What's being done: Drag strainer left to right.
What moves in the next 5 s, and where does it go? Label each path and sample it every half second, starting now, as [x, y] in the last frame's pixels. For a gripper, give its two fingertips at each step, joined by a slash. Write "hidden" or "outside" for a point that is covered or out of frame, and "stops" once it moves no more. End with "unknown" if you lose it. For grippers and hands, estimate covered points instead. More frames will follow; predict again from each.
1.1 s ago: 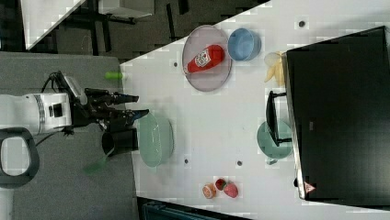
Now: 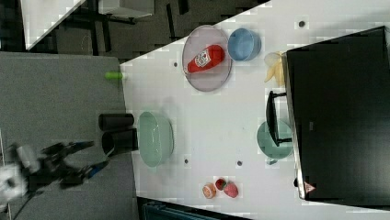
green oval strainer: [155, 139] [155, 139] [155, 139] [160, 142] [167, 147] [163, 158] [160, 167] stops
black robot gripper: [94, 143]/[108, 162] [118, 136]/[128, 155] [142, 128]/[148, 148] [163, 126]/[166, 146] [182, 128]/[183, 148] [191, 123]/[192, 144] [202, 119]/[203, 142] [218, 118]/[218, 142] [234, 117]/[234, 142] [251, 118]/[250, 144] [258, 119]/[257, 145]

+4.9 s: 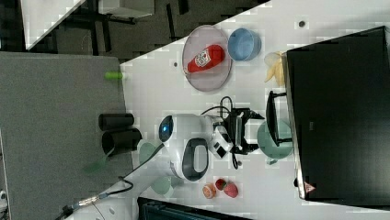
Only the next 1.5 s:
black robot gripper: [265, 119]/[263, 146] [235, 119]/[239, 144] [189, 120]/[200, 145] [150, 122]/[165, 148]

